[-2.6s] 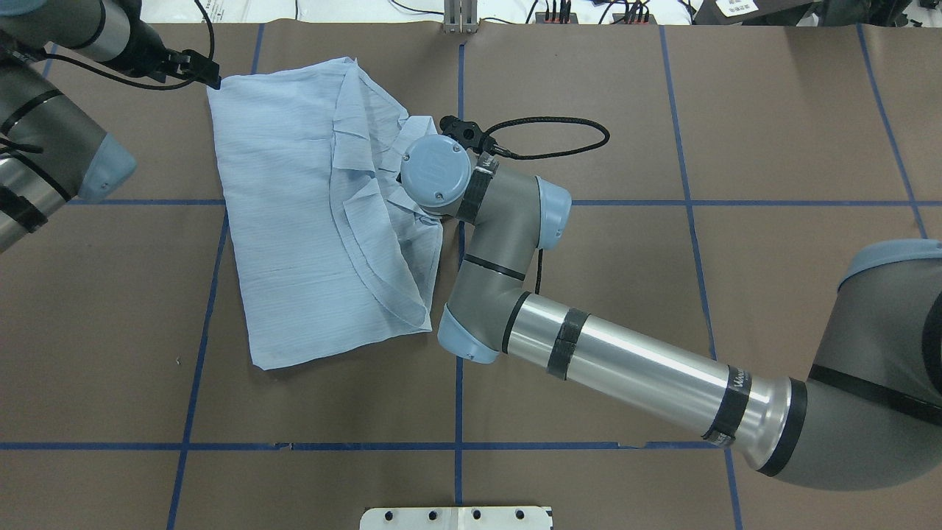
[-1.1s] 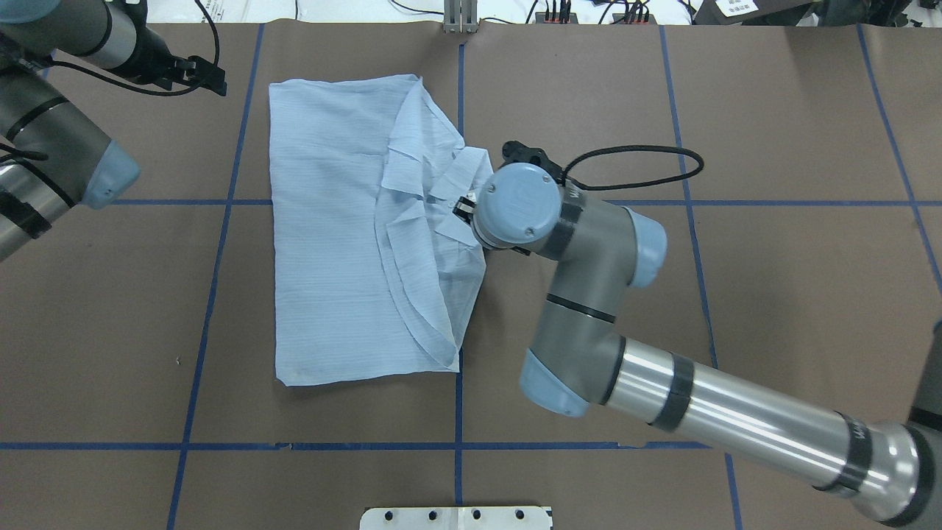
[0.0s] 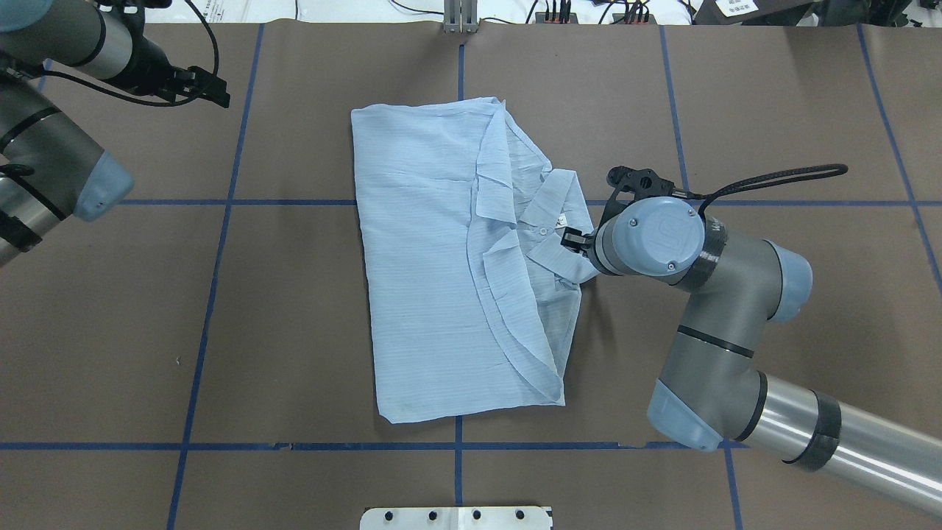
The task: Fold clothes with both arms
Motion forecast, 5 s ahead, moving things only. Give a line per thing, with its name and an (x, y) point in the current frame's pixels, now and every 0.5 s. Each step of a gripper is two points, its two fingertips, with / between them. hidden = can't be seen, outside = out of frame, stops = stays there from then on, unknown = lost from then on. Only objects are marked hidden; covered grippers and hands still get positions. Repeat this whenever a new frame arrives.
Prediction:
robot's left gripper: (178, 97)/(227, 102) (179, 108)/(227, 114) (179, 113)/(227, 118) (180, 114)/(228, 120) (181, 114)/(229, 120) (183, 116)/(230, 122) (184, 117)/(232, 123) (186, 117)/(233, 123) (194, 122)/(242, 128) (245, 194)/(292, 196) (314, 316)/(364, 309)
robot's right gripper: (586, 252)/(603, 257) (527, 240)/(583, 247) (460, 261)/(514, 258) (456, 268)/(506, 255) (467, 269)/(514, 253) (474, 267)/(520, 248) (499, 258)/(544, 234) (597, 246)/(641, 216) (616, 232)/(664, 203) (593, 242)/(646, 229) (622, 260)/(674, 260)

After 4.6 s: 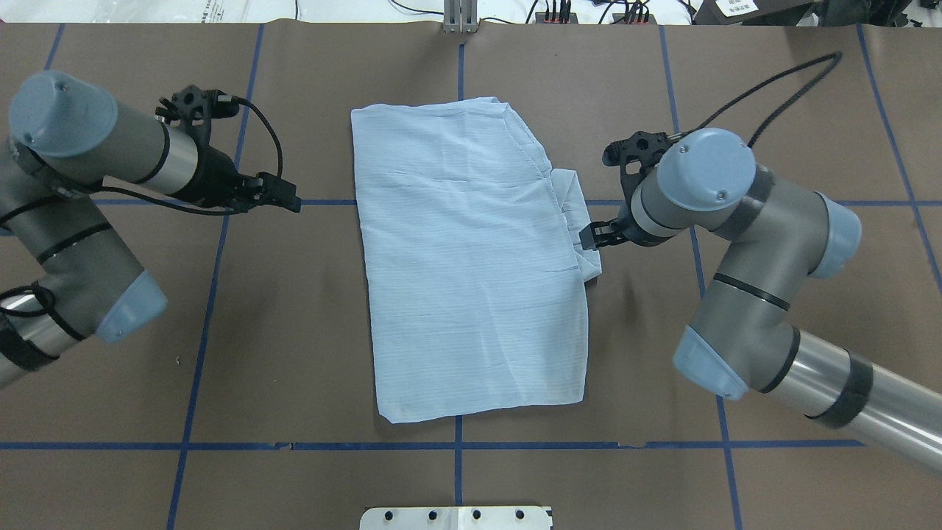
robot's left gripper: (253, 208)/(300, 208) (320, 330)/(371, 322) (350, 403)/(404, 392) (367, 419)/(412, 410) (377, 415)/(412, 408) (377, 412)/(410, 406) (385, 411)/(409, 406) (400, 408)/(401, 408) stops
robot's right gripper: (596, 245)/(649, 234) (625, 261)/(676, 262) (628, 263)/(679, 265) (628, 264)/(680, 266) (628, 265)/(680, 266) (629, 265)/(680, 267) (628, 266)/(680, 268) (623, 271)/(674, 278) (595, 313)/(642, 345) (544, 365)/(584, 407) (519, 379)/(557, 423)

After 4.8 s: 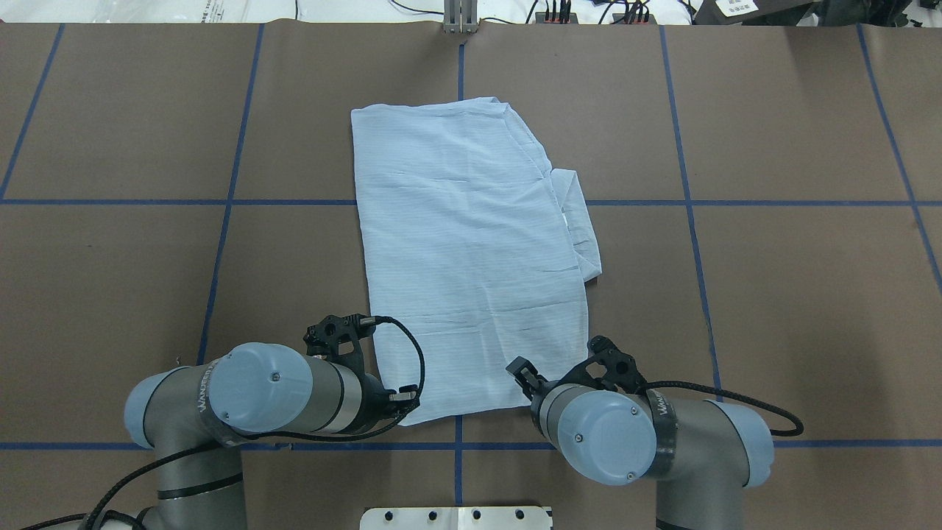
light blue shirt: (469, 262) (469, 262) (469, 262) (469, 262) (469, 263) (469, 264) (469, 265) (469, 277) (469, 288) (463, 261) (459, 256)
robot's left gripper: (402, 408)/(402, 408) (402, 408)/(402, 408) (402, 408)/(402, 408) (402, 408)/(403, 408) (402, 408)/(403, 408) (403, 409)/(403, 408) (405, 413)/(406, 413) (397, 437)/(397, 437) (383, 371)/(383, 371) (372, 276)/(372, 276) (370, 223)/(371, 222)
robot's right gripper: (523, 378)/(561, 422) (515, 374)/(550, 417) (515, 371)/(549, 413) (512, 371)/(544, 412) (517, 377)/(528, 393) (518, 374)/(519, 375) (515, 378)/(515, 378) (525, 416)/(525, 417) (507, 386)/(507, 387) (497, 277)/(497, 278) (471, 205)/(472, 205)

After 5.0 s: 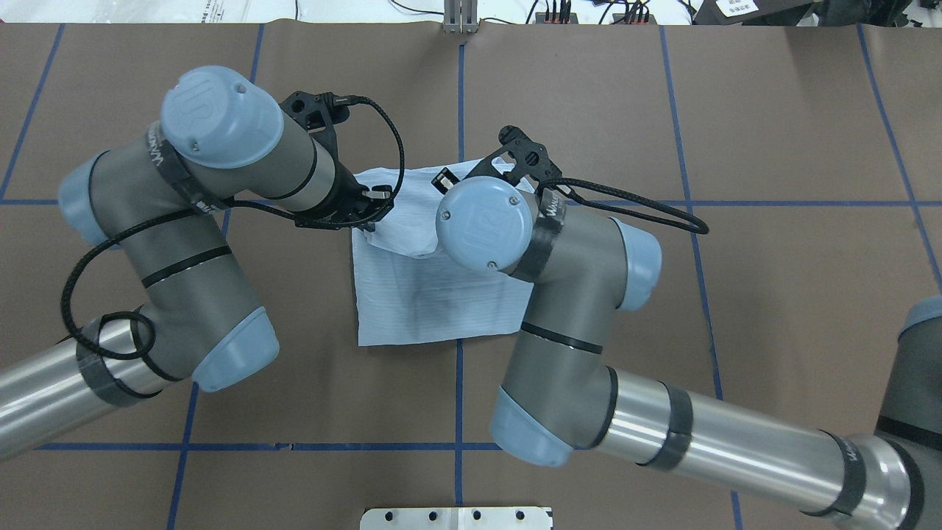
light blue shirt: (459, 256) (458, 249) (457, 241) (456, 234) stops
robot's left gripper: (370, 224)/(370, 223) (378, 183)/(378, 183) (370, 168)/(370, 168) (367, 160)/(367, 160) (360, 155)/(367, 153) (345, 151)/(387, 144) (357, 184)/(407, 178) (359, 185)/(407, 181) (345, 142)/(394, 137) (342, 127)/(392, 122) (276, 133)/(333, 140)
robot's right gripper: (472, 206)/(473, 206) (462, 177)/(463, 177) (461, 178)/(462, 178) (462, 171)/(462, 172) (466, 167)/(471, 170) (458, 144)/(494, 159) (467, 136)/(517, 151) (472, 137)/(522, 152) (474, 139)/(524, 152) (493, 144)/(544, 153) (599, 138)/(656, 135)

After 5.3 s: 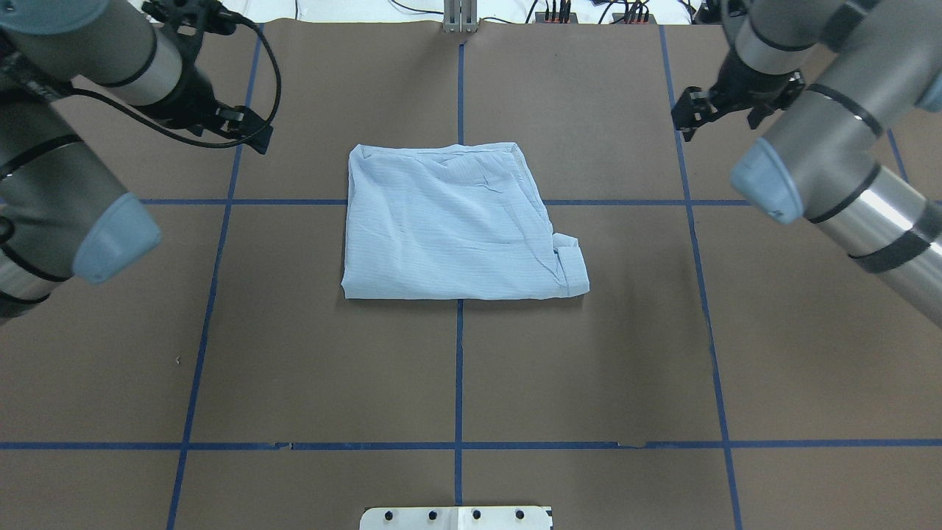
robot's left gripper: (205, 130)/(263, 147) (75, 124)/(129, 152) outside outside outside outside outside stops
robot's right gripper: (690, 138)/(750, 126) (866, 169)/(921, 147) outside outside stops

